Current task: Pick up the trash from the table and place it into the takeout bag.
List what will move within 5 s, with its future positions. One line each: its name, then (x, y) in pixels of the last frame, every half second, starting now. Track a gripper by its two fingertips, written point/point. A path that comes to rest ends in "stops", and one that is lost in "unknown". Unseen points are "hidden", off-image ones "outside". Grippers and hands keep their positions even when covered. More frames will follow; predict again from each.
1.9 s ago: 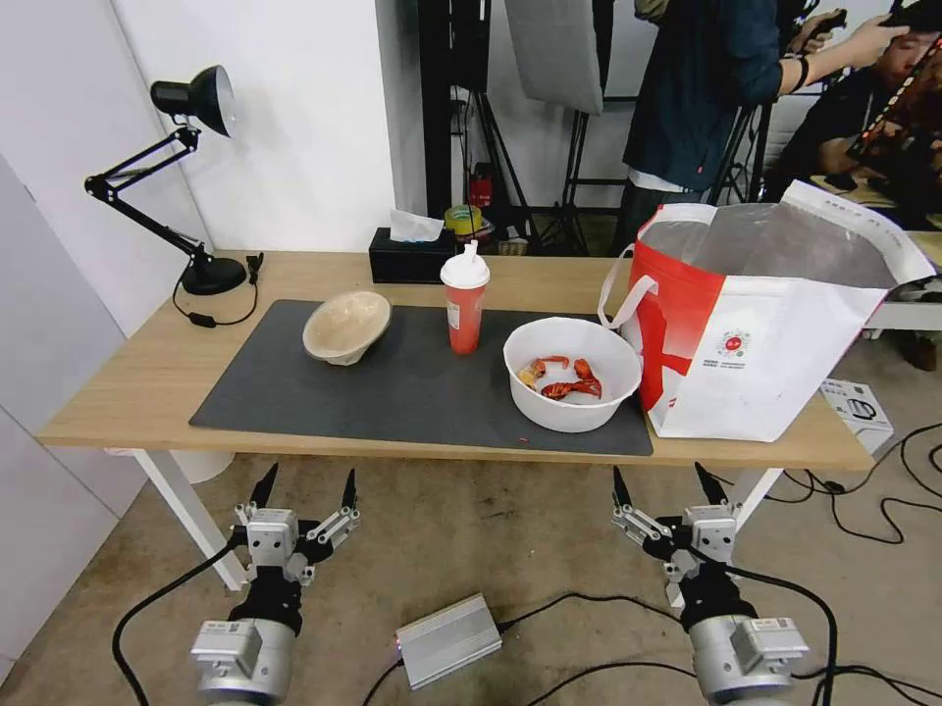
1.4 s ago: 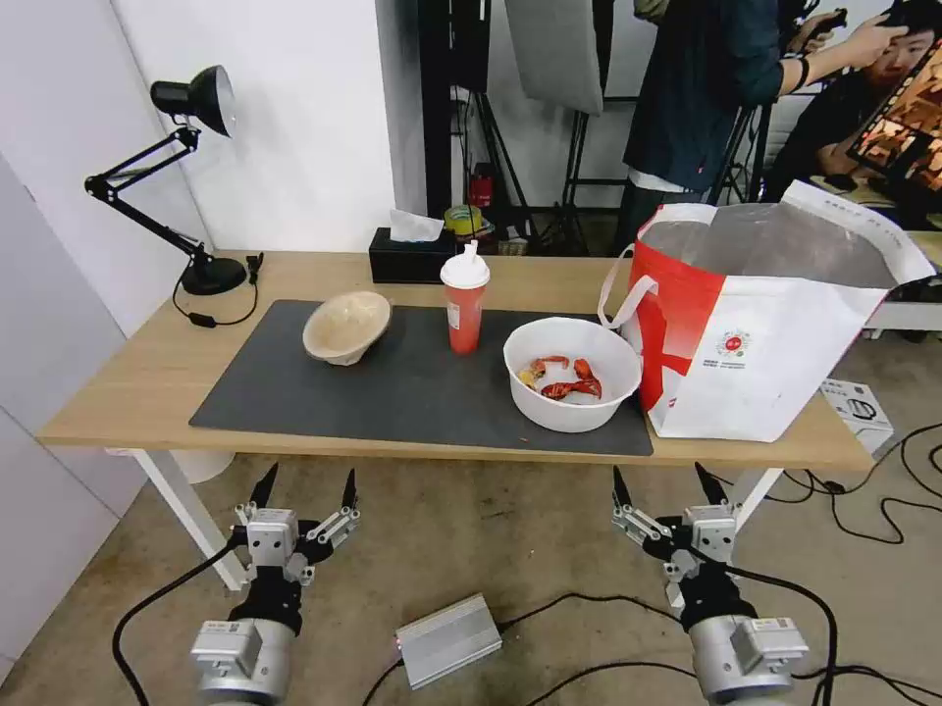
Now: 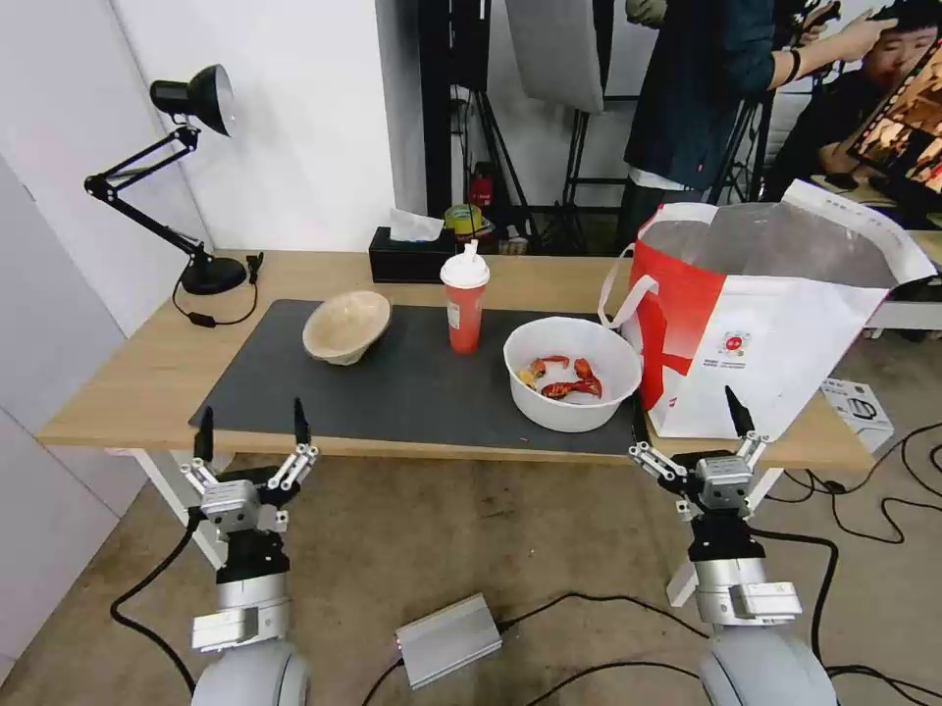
robot's left gripper: (210, 415)/(301, 404) (195, 415)/(290, 402) (208, 413)/(301, 403) (239, 409)/(328, 402) (268, 411)/(352, 407) (271, 415)/(354, 410) (277, 419)/(360, 414) stops
robot's right gripper: (727, 391)/(638, 401) (715, 403)/(627, 416) (714, 401)/(625, 414) (689, 372)/(603, 390) (639, 348)/(563, 372) (573, 350)/(510, 383) (560, 372)/(505, 407) (574, 378)/(519, 410) (570, 364)/(516, 396) (557, 372)/(507, 404) (555, 374)/(505, 406)

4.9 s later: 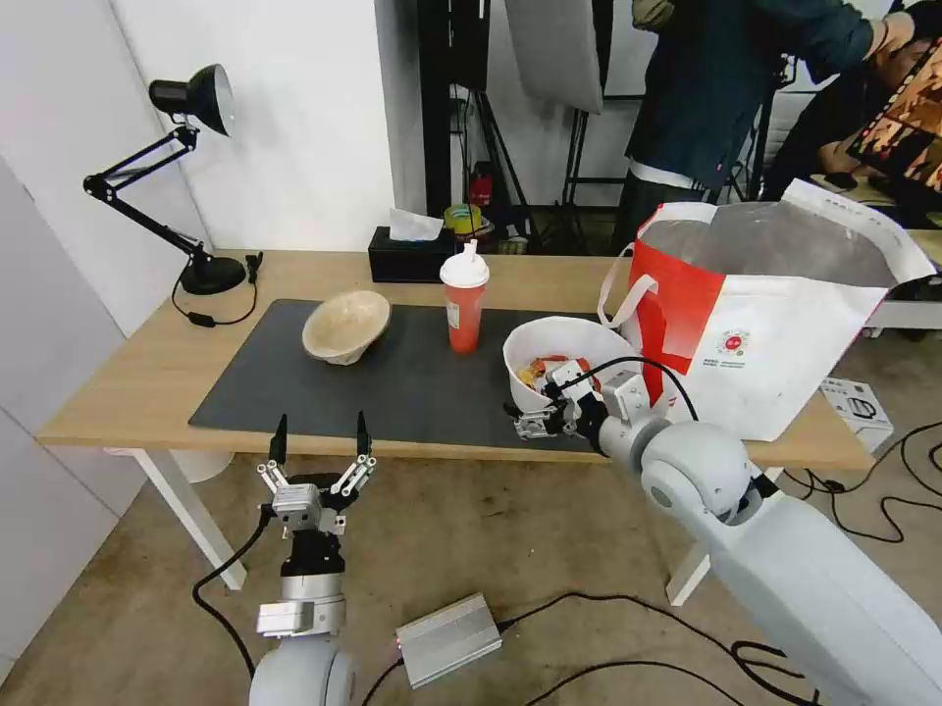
white plastic bowl with food scraps: (573, 374) (573, 374) (573, 374) (572, 371) (580, 359) (582, 351) (578, 351) (575, 352) (571, 353) (556, 343) (534, 332)
robot's right gripper: (555, 374)/(506, 406) (556, 374)/(508, 406) (558, 376)/(510, 408) (556, 382)/(514, 410) (542, 393)/(525, 404) (535, 401)/(535, 401) (532, 399)/(532, 399) (526, 395)/(525, 395) (516, 388)/(516, 388) (504, 379)/(503, 379) (483, 373)/(483, 374)

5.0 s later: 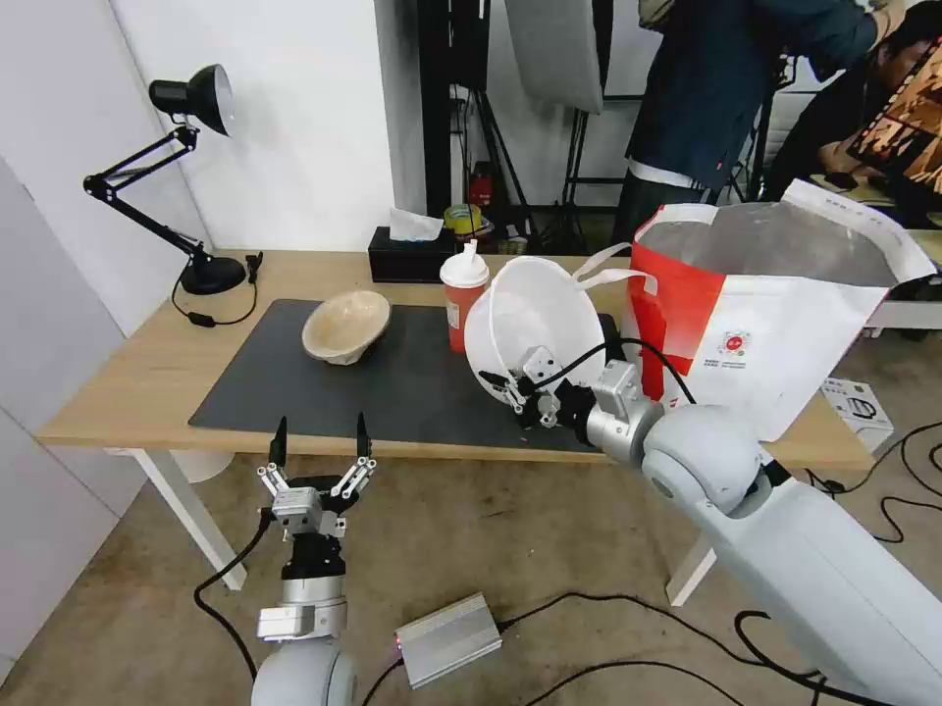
white plastic bowl with food scraps: (534, 332) (520, 308) (514, 271) (512, 232) (524, 194) (558, 160) (605, 135) (656, 115) (713, 103) (758, 125) (769, 154)
robot's right gripper: (483, 373)/(483, 374) (467, 353)/(467, 353) (463, 324)/(463, 324) (462, 288)/(462, 288) (470, 252)/(470, 253) (502, 216)/(502, 216) (545, 188)/(545, 189) (592, 160)/(592, 161) (641, 151)/(641, 151) (681, 172)/(680, 172) (688, 197)/(688, 197)

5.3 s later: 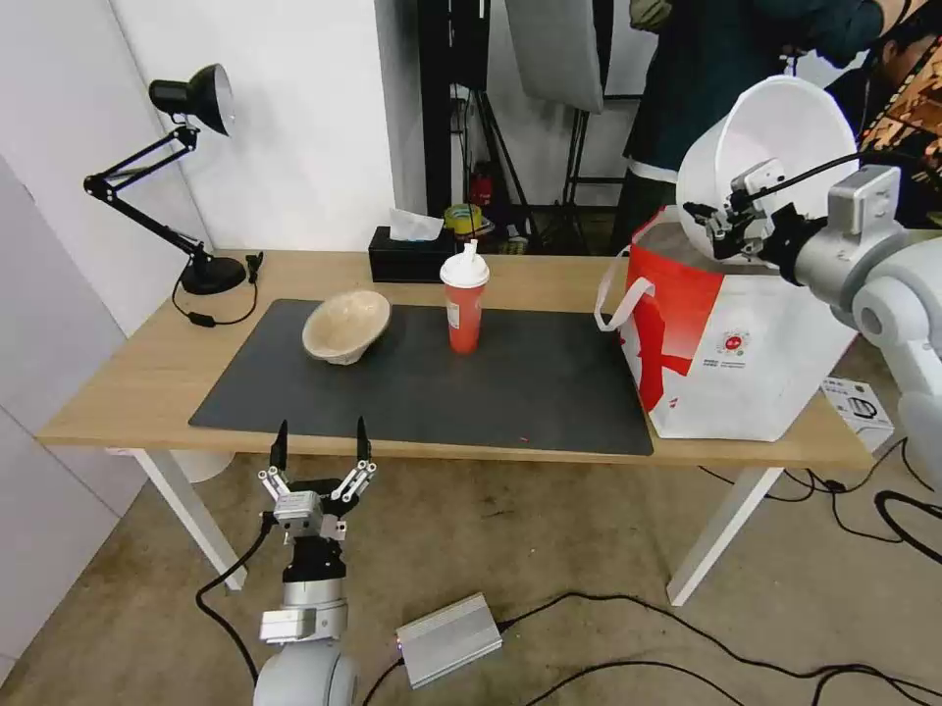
robot's right gripper: (688, 205)/(687, 206) (686, 215)/(686, 216) (689, 223)/(688, 224) (703, 214)/(676, 230) (726, 202)/(663, 239) (725, 174)/(654, 218) (724, 130)/(642, 185) (732, 152)/(633, 207) (728, 269)/(630, 301) (721, 344)/(627, 364) (705, 406)/(618, 420)

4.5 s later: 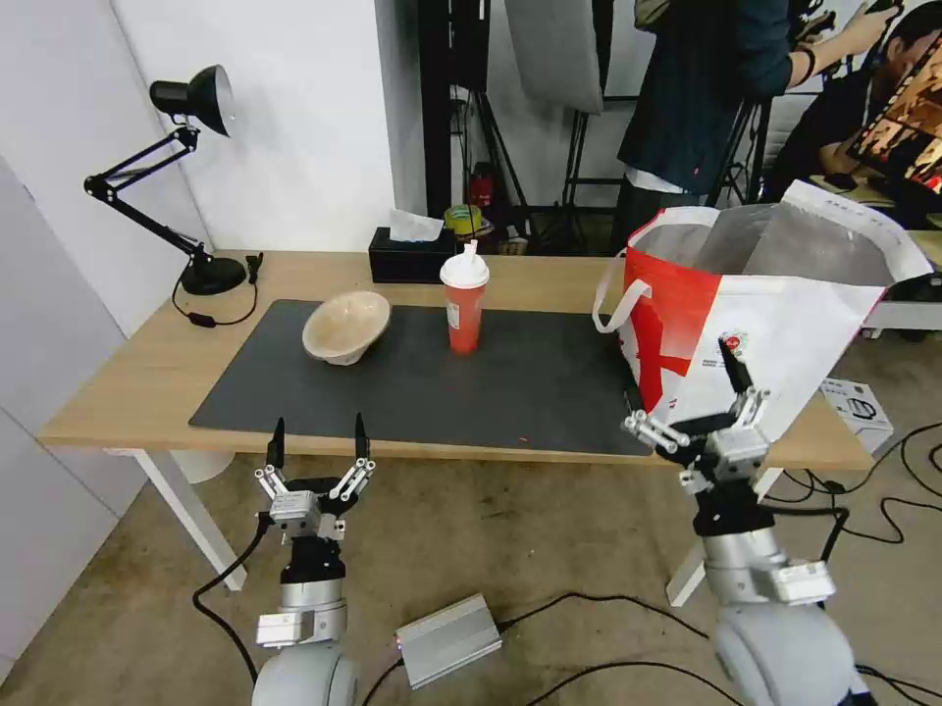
robot's right gripper: (721, 344)/(627, 364) (705, 406)/(618, 420) (696, 416)/(610, 429) (689, 417)/(604, 430) (670, 411)/(587, 427) (623, 386)/(547, 409) (590, 365)/(523, 390) (575, 346)/(516, 370) (564, 345)/(508, 369) (547, 344)/(494, 368) (536, 341)/(485, 366)

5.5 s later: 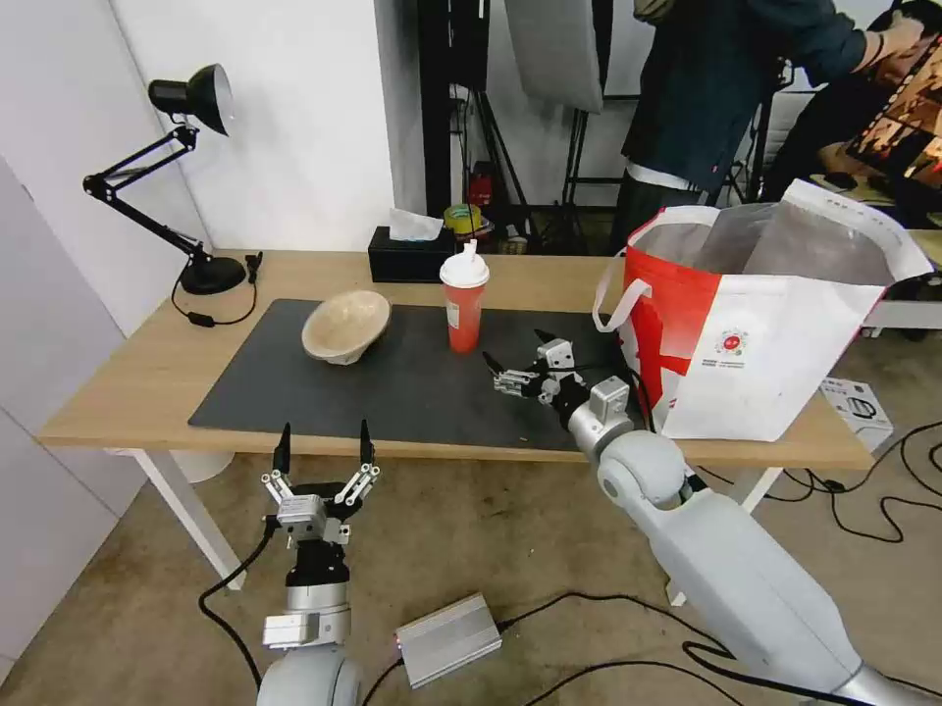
robot's left gripper: (287, 430)/(366, 424) (282, 430)/(361, 424) (279, 432)/(357, 425) (279, 432)/(357, 426) (272, 436)/(351, 429) stops
robot's right gripper: (536, 331)/(485, 354) (529, 322)/(479, 343) (519, 313)/(469, 335) (518, 305)/(468, 326) (521, 301)/(472, 321) (521, 298)/(472, 317) (513, 293)/(465, 310) (504, 290)/(457, 308) (498, 286)/(452, 305) (491, 286)/(446, 306) (486, 284)/(441, 304)

